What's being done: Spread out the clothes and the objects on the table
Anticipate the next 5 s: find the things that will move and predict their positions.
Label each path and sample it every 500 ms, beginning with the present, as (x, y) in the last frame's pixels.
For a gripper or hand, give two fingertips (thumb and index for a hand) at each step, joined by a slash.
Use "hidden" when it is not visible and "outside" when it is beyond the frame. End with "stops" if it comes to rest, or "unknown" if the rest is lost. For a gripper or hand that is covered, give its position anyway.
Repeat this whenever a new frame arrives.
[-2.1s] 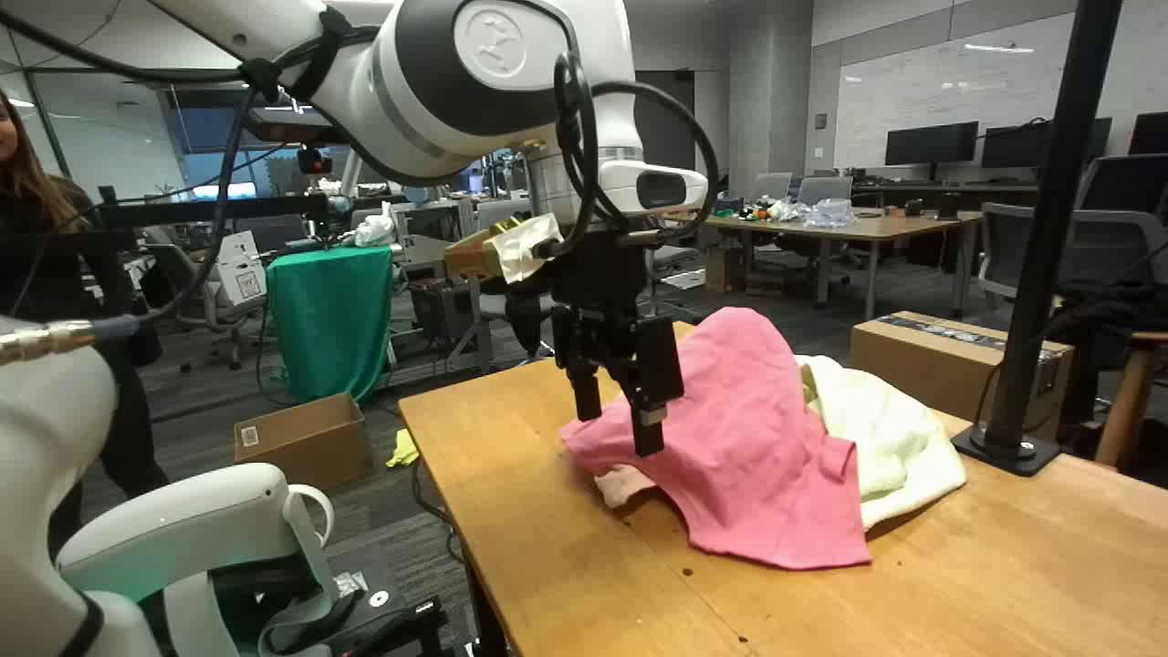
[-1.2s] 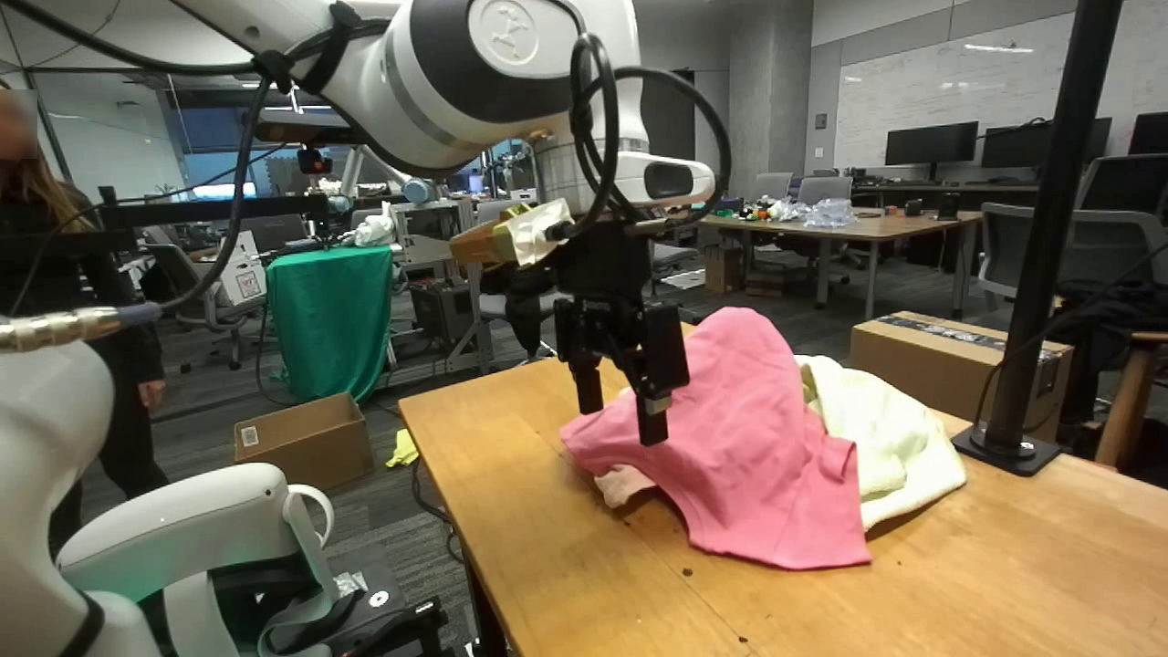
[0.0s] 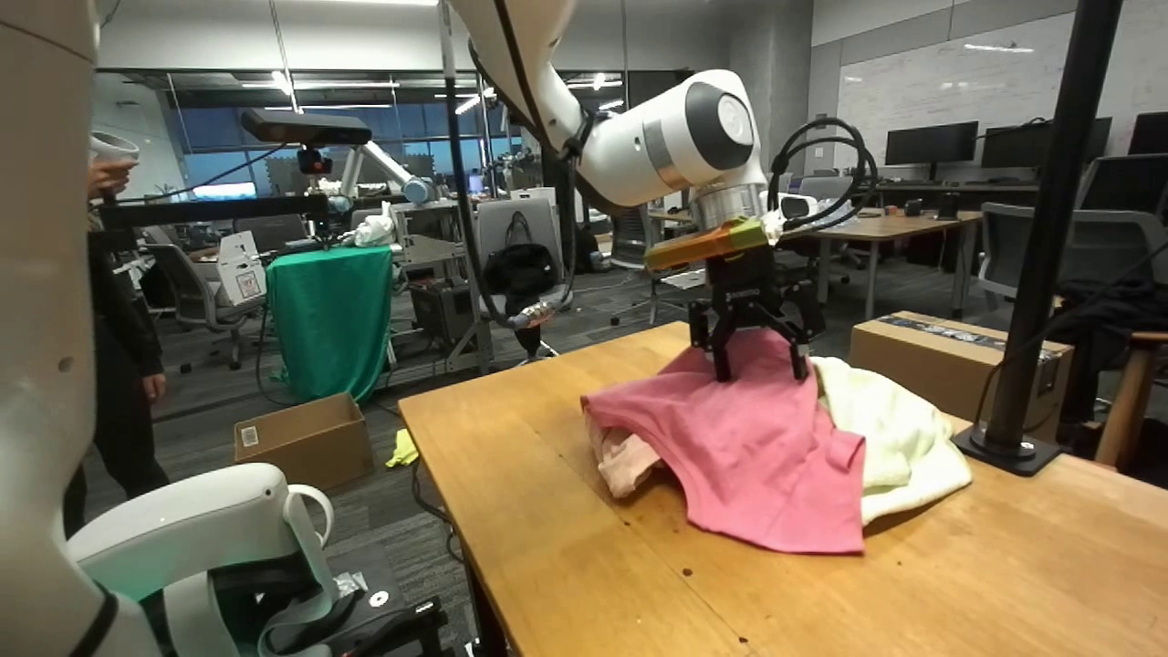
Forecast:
pink garment: (741, 442) (747, 425) (748, 420) (752, 431) (753, 440) (785, 429) (870, 401) (997, 466) (1106, 553) hidden hidden
gripper: (799, 378)/(728, 382) (830, 350)/(757, 355) (834, 356)/(760, 354) (820, 381)/(775, 377) (789, 390)/(783, 389) (804, 366)/(798, 365) (885, 296)/(878, 297) (1028, 243)/(1016, 247) outside outside outside

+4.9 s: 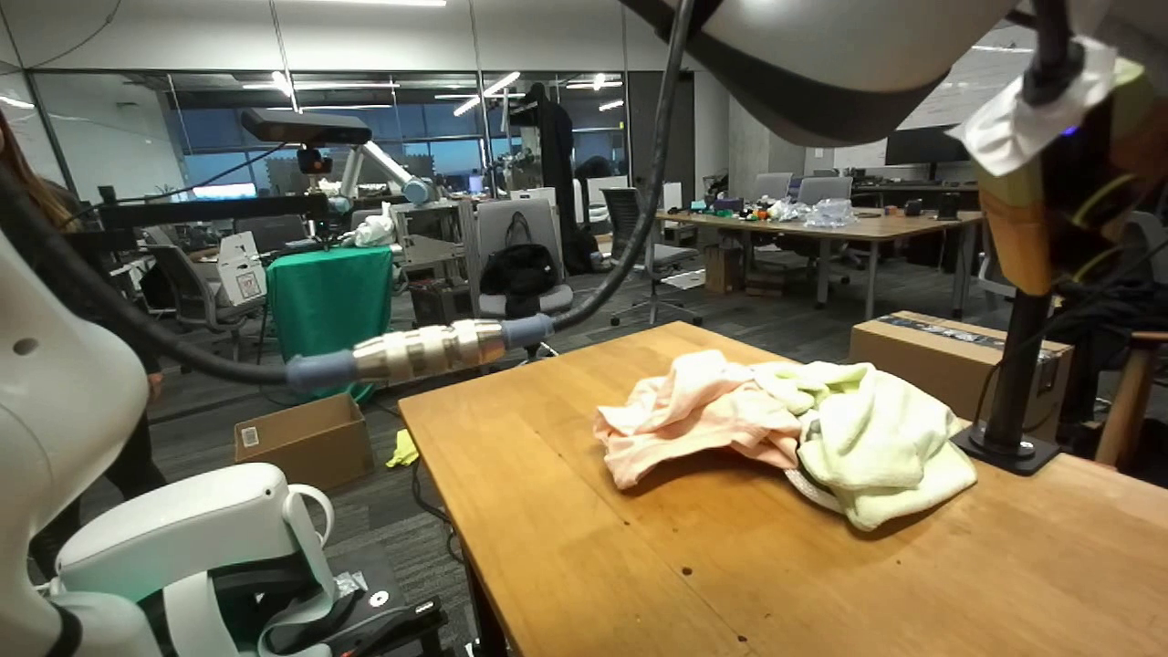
pale yellow towel: (872, 442) (872, 442) (872, 442) (872, 442) (872, 442) (873, 442) (876, 443) (890, 447) (894, 451) (906, 452) (976, 449)
human hand on the left: outside outside (11, 168)/(29, 175) (60, 186)/(87, 193) (78, 190)/(100, 197) outside outside outside outside outside outside
gripper: outside outside outside/(1102, 406) (924, 374)/(857, 383) (867, 394)/(796, 394) (876, 393)/(794, 398) (912, 407)/(825, 414) (906, 427)/(866, 429) (898, 434)/(891, 434) (926, 436)/(918, 436) (1045, 415)/(1037, 416)

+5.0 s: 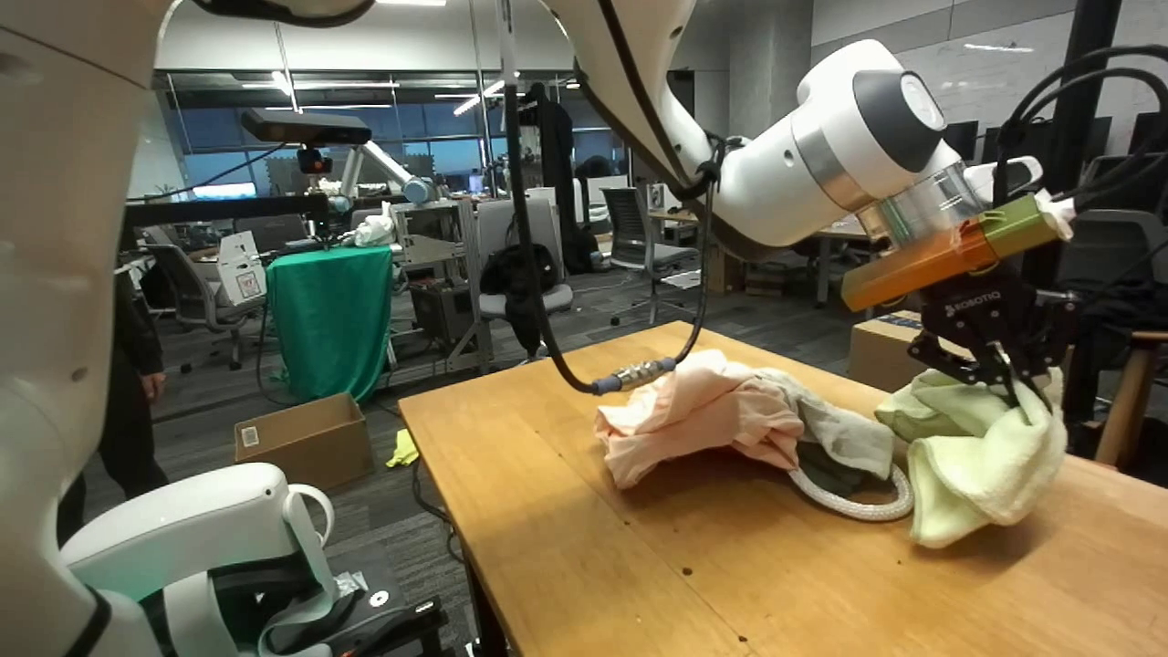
pale yellow towel: (976, 449) hidden hidden hidden hidden (1153, 599) stops
gripper: (1045, 415)/(1037, 416) outside outside outside outside outside outside (1069, 390)/(959, 400) (937, 387)/(837, 384) (830, 423)/(743, 408) (767, 447)/(686, 429)

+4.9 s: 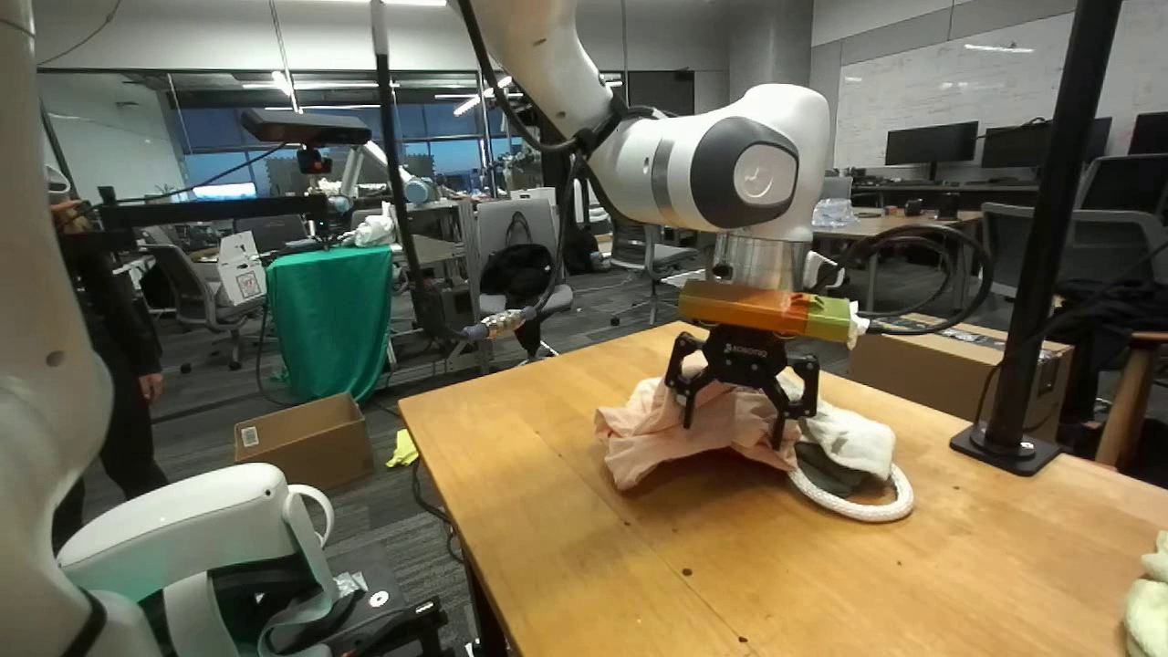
peach garment: (697, 420) (697, 418) (690, 416) (683, 413) (681, 414) (682, 416) (732, 418) (769, 421) (773, 414) (798, 381) (799, 355)
white towel: (808, 423) (808, 423) (804, 423) (798, 423) (794, 423) (794, 423) (842, 420) (879, 418) stops
white rope: (819, 462) (819, 462) (812, 460) (804, 456) (800, 456) (799, 456) (850, 452) (888, 449) stops
human hand on the left: (60, 199)/(84, 204) (70, 200)/(92, 206) (85, 205)/(99, 212) outside outside outside outside outside outside outside outside
gripper: (773, 447)/(692, 429) (770, 419)/(689, 401) (744, 409)/(672, 383) (734, 417)/(668, 385) (731, 433)/(666, 401) (729, 440)/(677, 416) (752, 429)/(737, 424) (791, 426)/(786, 425) (789, 402)/(787, 402) (811, 337)/(809, 337) (800, 283)/(798, 284)

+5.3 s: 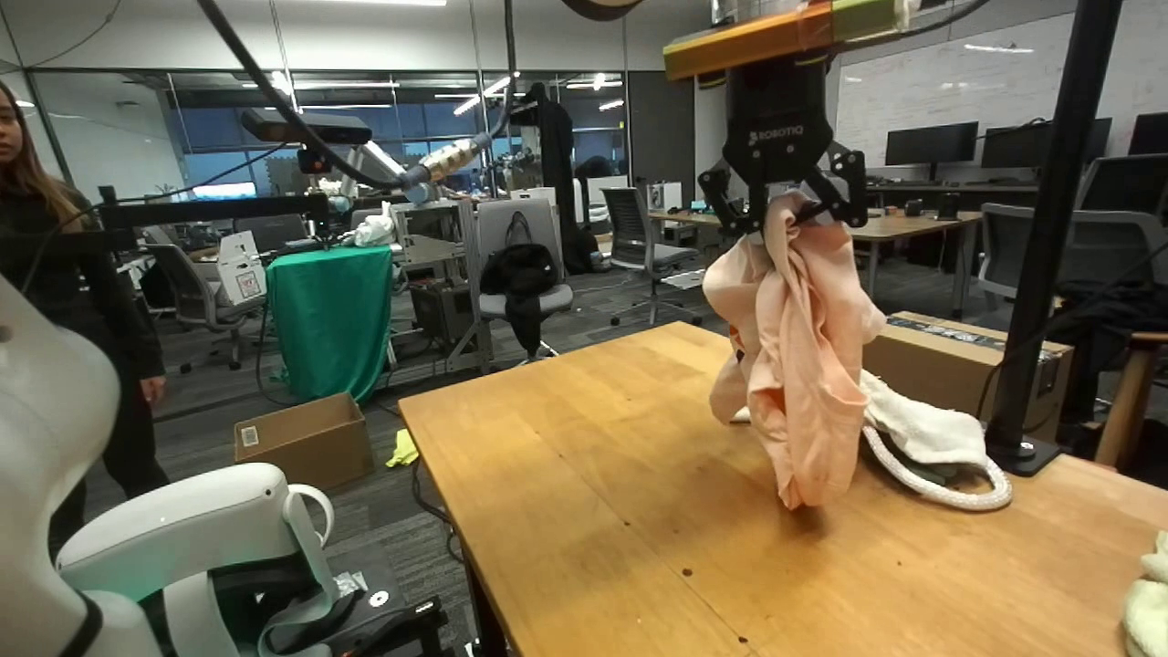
peach garment: (796, 343) (742, 378) (688, 412) (640, 448) (621, 487) (601, 526) (589, 549) stops
human hand on the left: outside outside outside outside outside outside outside (53, 180)/(80, 187) (75, 178)/(98, 184) (88, 179)/(108, 184) outside
gripper: (784, 271)/(782, 271) (729, 297)/(728, 297) (656, 329)/(656, 329) (600, 349)/(599, 349) (568, 378)/(567, 377) (574, 389)/(539, 367) (603, 378)/(540, 353) (709, 392)/(632, 396) (819, 387)/(745, 411) (880, 371)/(806, 396) (902, 380)/(827, 397)

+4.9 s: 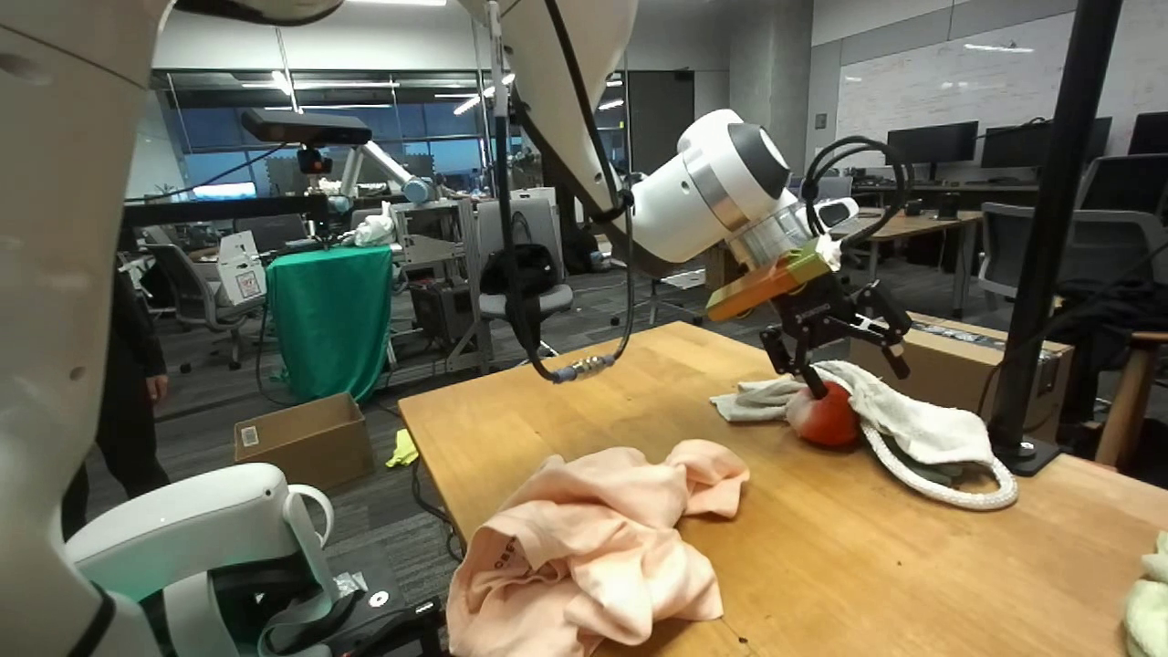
white towel: (891, 416) (884, 416) (874, 415) (869, 414) (865, 414) (861, 414) (861, 414) (861, 414) (861, 414) (864, 415) (878, 420)
white rope: (898, 445) (893, 443) (878, 442) (871, 442) (864, 443) (860, 443) (860, 443) (860, 443) (860, 443) (863, 444) (885, 451)
red apple-like ball: (823, 414) (813, 411) (804, 409) (798, 408) (793, 406) (788, 405) (788, 405) (788, 405) (788, 405) (791, 408) (803, 416)
human hand on the right: (151, 396)/(159, 401) (151, 396)/(159, 402) (151, 398)/(159, 403) (156, 395)/(163, 401) (160, 393)/(168, 398) (166, 390)/(174, 396) (174, 388)/(183, 393) stops
gripper: (902, 376)/(827, 397) (878, 394)/(805, 397) (847, 408)/(778, 397) (838, 422)/(770, 405) (830, 414)/(765, 400) (797, 406)/(744, 394) (773, 390)/(736, 385) (756, 384)/(729, 380) (769, 394)/(746, 385) (794, 405)/(770, 394) (821, 422)/(802, 411)

